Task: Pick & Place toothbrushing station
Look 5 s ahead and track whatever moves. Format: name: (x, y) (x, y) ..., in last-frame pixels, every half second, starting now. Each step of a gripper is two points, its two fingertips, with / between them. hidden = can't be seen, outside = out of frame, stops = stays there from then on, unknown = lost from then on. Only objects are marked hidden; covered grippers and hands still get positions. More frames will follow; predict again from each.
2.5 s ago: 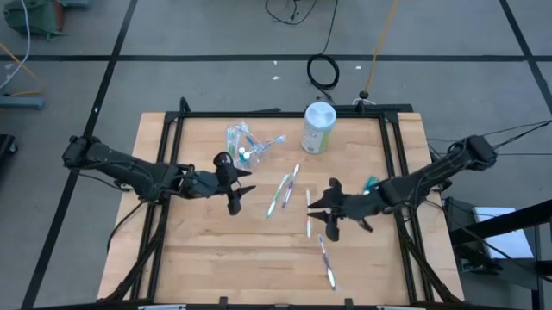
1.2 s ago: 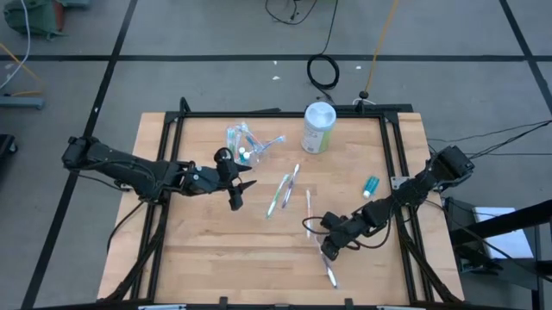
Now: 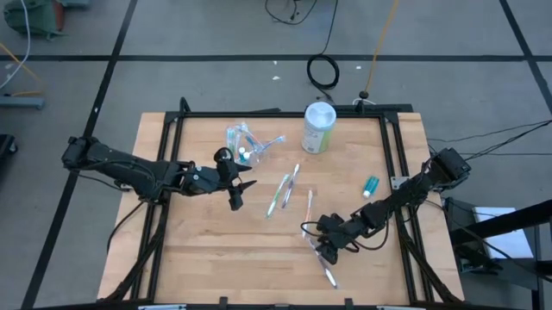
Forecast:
purple and white toothbrush: (323, 263) (323, 263) (326, 259) (330, 250) (325, 228) (314, 203) (303, 183) (291, 163) (288, 160) stops
robot's left gripper: (252, 168)/(257, 180) (252, 168)/(257, 181) (251, 169)/(256, 181) (250, 169)/(255, 182) (250, 172)/(254, 184) (250, 171)/(254, 184) (244, 162)/(249, 175) (256, 160)/(260, 174) (284, 156)/(287, 169) (286, 157)/(286, 160) (284, 158)/(284, 159)
robot's right gripper: (315, 250)/(317, 242) (310, 250)/(312, 240) (314, 249)/(314, 242) (315, 244)/(315, 243) (309, 228)/(308, 227) (306, 193)/(306, 191) (298, 159)/(299, 157) (287, 154)/(287, 152) (286, 154)/(286, 153) (285, 156)/(285, 154) (283, 160)/(284, 154)

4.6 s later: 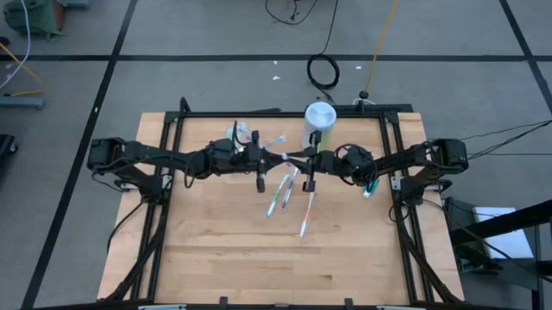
purple and white toothbrush: (286, 160) (284, 159) (258, 139) (254, 141) (249, 143) (246, 144) stops
robot's left gripper: (286, 159)/(286, 160) (282, 157)/(282, 157) (257, 134)/(257, 134) (261, 131)/(261, 131) (254, 135)/(254, 135) (253, 142)/(253, 142) (251, 141)/(255, 145) (253, 144)/(260, 152) (261, 157)/(267, 166) (261, 171)/(266, 181) (260, 163)/(265, 172)
robot's right gripper: (285, 156)/(285, 154) (283, 161)/(284, 153) (282, 165)/(285, 152) (282, 172)/(285, 160) (283, 177)/(285, 165) (283, 177)/(285, 165) (283, 177)/(285, 165) (283, 181)/(284, 169) (284, 182)/(285, 171) (295, 191)/(295, 179) (346, 204)/(343, 192)

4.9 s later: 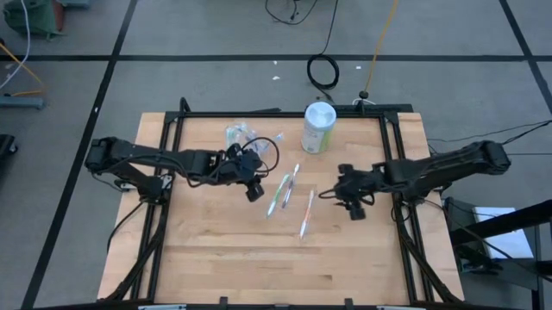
robot's right gripper: (334, 203)/(332, 192) (355, 206)/(353, 196) (370, 205)/(368, 194) (371, 200)/(369, 189) (371, 196)/(369, 187) (366, 194)/(366, 192) (354, 196)/(354, 194) (359, 181)/(367, 176) (367, 165)/(376, 165) (365, 161)/(374, 162) (361, 163)/(368, 163)

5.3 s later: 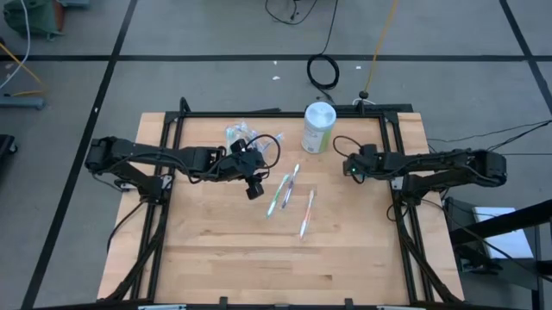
teal toothpaste tube with white cap: hidden hidden hidden (330, 166) (320, 169) (300, 177) (289, 178) (287, 176) (287, 175) (282, 174) (269, 172)
robot's left gripper: (263, 161)/(267, 172) (263, 162)/(267, 172) (263, 161)/(267, 172) (263, 162)/(268, 172) (265, 162)/(271, 171) (275, 166)/(280, 174) (277, 169)/(283, 176) (279, 168)/(285, 175) (280, 169)/(284, 175) (280, 171)/(283, 175) (256, 161)/(259, 165)
robot's right gripper: (357, 166)/(363, 166) (356, 169)/(366, 168) (351, 166)/(359, 164) (335, 167)/(341, 163) (314, 165)/(319, 158) (290, 179)/(293, 170) (279, 180)/(283, 171) (279, 180)/(283, 170) (280, 178)/(283, 169) (279, 179)/(284, 168) (283, 176)/(288, 163)

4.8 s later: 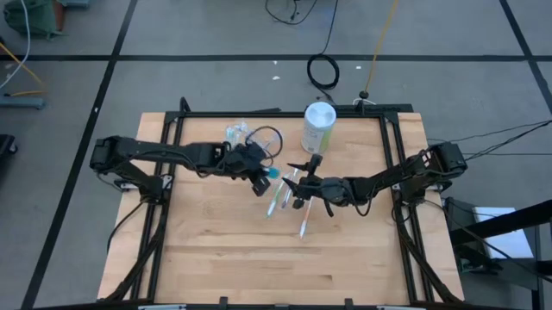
teal toothpaste tube with white cap: (269, 172) hidden hidden hidden (244, 159) hidden hidden hidden hidden (250, 156) (250, 156)
robot's left gripper: (267, 168)/(270, 172) (246, 150)/(250, 154) (243, 144)/(248, 146) (245, 146)/(250, 148) (244, 146)/(250, 148) (248, 148)/(253, 151) (252, 145)/(256, 150) (251, 143)/(257, 152) (254, 150)/(261, 158) (262, 168)/(268, 177) (274, 179)/(281, 188)
robot's right gripper: (282, 176)/(288, 164) (283, 176)/(288, 163) (283, 176)/(288, 163) (283, 176)/(288, 163) (283, 176)/(288, 163) (283, 176)/(288, 163) (283, 176)/(288, 163) (283, 176)/(288, 163) (283, 176)/(288, 164) (285, 178)/(289, 166) (295, 183)/(298, 171)

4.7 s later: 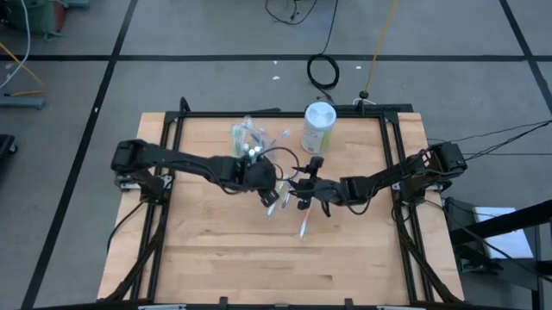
green and white toothbrush: (277, 196) (277, 196) (277, 196) (273, 192) (262, 189) (248, 172) (233, 155) (218, 139) (229, 141) (238, 143) (242, 146)
robot's left gripper: (265, 174)/(272, 183) (279, 178)/(286, 187) (278, 178)/(284, 186) (280, 184)/(281, 184) (272, 179)/(273, 179) (247, 149)/(247, 149) (222, 117)/(222, 117) (218, 129)/(218, 129) (225, 132)/(226, 132) (236, 136)/(236, 136) (244, 142)/(245, 143)
robot's right gripper: (288, 179)/(292, 167) (299, 179)/(304, 167) (302, 178)/(306, 167) (302, 178)/(306, 167) (301, 178)/(306, 166) (300, 178)/(305, 166) (300, 178)/(305, 166) (300, 177)/(304, 165) (298, 169)/(303, 157) (298, 162)/(303, 150) (297, 161)/(303, 150)

